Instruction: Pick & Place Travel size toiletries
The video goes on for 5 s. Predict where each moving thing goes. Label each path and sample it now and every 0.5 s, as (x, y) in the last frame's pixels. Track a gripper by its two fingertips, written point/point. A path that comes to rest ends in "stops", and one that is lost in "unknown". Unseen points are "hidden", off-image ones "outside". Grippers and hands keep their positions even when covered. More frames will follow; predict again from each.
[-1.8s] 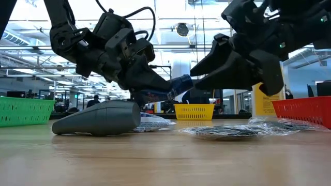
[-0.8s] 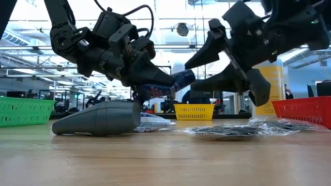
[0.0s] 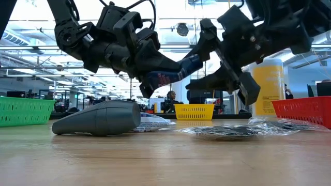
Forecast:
dark blue tube: (172, 73) (178, 78) (235, 71) (293, 69) (307, 93) (312, 97) hidden hidden hidden hidden hidden
robot's left gripper: (178, 71)/(177, 67) (178, 73)/(176, 66) (179, 63)/(172, 40) (174, 79)/(176, 66) (173, 81)/(175, 68) (176, 72)/(177, 59) (147, 44)/(142, 31) (100, 79)/(91, 71) (97, 85)/(96, 82) (103, 105)/(108, 102) (99, 125)/(98, 124)
robot's right gripper: (186, 86)/(178, 67) (186, 77)/(183, 69) (217, 63)/(213, 58) (317, 54)/(316, 53) (321, 81)/(324, 77) (321, 97)/(326, 90) (259, 61)/(262, 66) (210, 50)/(205, 59) (201, 81)/(198, 85) (202, 81)/(199, 86) (203, 85)/(200, 90)

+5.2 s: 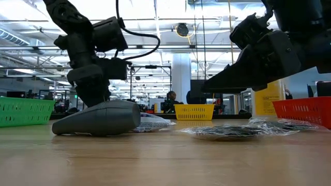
robot's left gripper: (99, 128)/(98, 128) (98, 104)/(98, 104) (121, 80)/(121, 79) (85, 100)/(72, 99) (98, 115)/(78, 128) (102, 117)/(98, 121) (110, 117)/(109, 119) (122, 115)/(120, 129) (108, 120)/(113, 128) (109, 124)/(109, 125) (114, 108)/(114, 108)

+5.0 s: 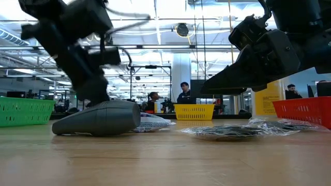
black disc in clear wrapper: hidden (144, 86) (160, 68) (166, 86) (171, 88) (160, 83) (107, 63) (50, 58) (22, 73) (59, 68) (103, 80)
robot's left gripper: (114, 108)/(114, 108) (144, 57)/(144, 57) (154, 41)/(154, 41) (164, 30)/(161, 20) (170, 66)/(172, 66) (172, 79)/(173, 80) (137, 51)/(138, 51) (49, 57)/(49, 57) (22, 76)/(24, 76) (61, 64)/(63, 63) (115, 68)/(117, 67)
robot's right gripper: (204, 87)/(200, 92) (196, 76)/(193, 82) (174, 53)/(174, 57) (177, 71)/(177, 71) (180, 74)/(180, 74) (180, 73)/(180, 73) (201, 50)/(200, 54) (216, 47)/(216, 50) (230, 43)/(231, 45) (229, 39)/(229, 42) (228, 36)/(228, 38)

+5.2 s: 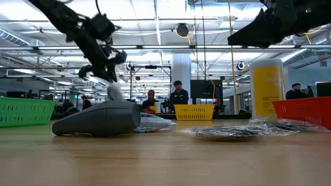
robot's left gripper: (115, 81)/(118, 81) (118, 93)/(119, 92) (114, 108)/(114, 108) (132, 80)/(132, 80) (140, 46)/(140, 46) (152, 35)/(151, 34) (166, 40)/(166, 39) (148, 67)/(142, 64) (109, 102)/(111, 98) (104, 119)/(105, 116) (103, 128)/(103, 128)
robot's right gripper: (229, 38)/(229, 41) (229, 39)/(229, 41) (229, 38)/(229, 41) (229, 41)/(229, 44) (227, 56)/(221, 60) (212, 64)/(207, 66) (218, 80)/(208, 83) (226, 92)/(212, 94) (232, 75)/(216, 81) stops

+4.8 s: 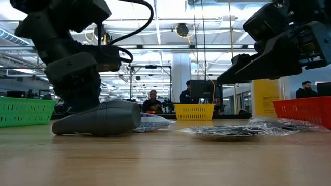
small white bottle: hidden (79, 108) (16, 68) (13, 86) hidden hidden hidden hidden hidden hidden hidden
robot's left gripper: (104, 128)/(104, 128) (90, 115)/(91, 114) (28, 78)/(29, 78) (16, 94)/(18, 94) (14, 94)/(18, 96) (37, 107)/(40, 108) (38, 104)/(42, 105) (46, 92)/(50, 93) (116, 61)/(118, 59) (152, 41)/(153, 39) (154, 62)/(155, 61)
robot's right gripper: (233, 77)/(217, 81) (232, 77)/(217, 81) (232, 76)/(217, 81) (232, 76)/(217, 81) (232, 76)/(217, 81) (232, 76)/(217, 81) (232, 76)/(217, 81) (230, 76)/(216, 82) (229, 75)/(216, 81) (225, 70)/(213, 77) (222, 75)/(212, 81)

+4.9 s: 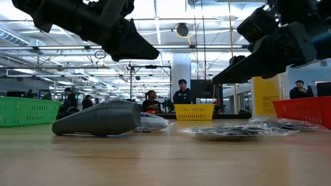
robot's left gripper: (157, 56)/(158, 54) (142, 86)/(138, 84) (142, 118)/(136, 122) (138, 116)/(137, 117) (63, 74)/(64, 74) (12, 81)/(13, 81) (6, 90)/(13, 92) (57, 75)/(66, 72) (143, 69)/(143, 64) (145, 117)/(143, 117) (150, 92)/(149, 86)

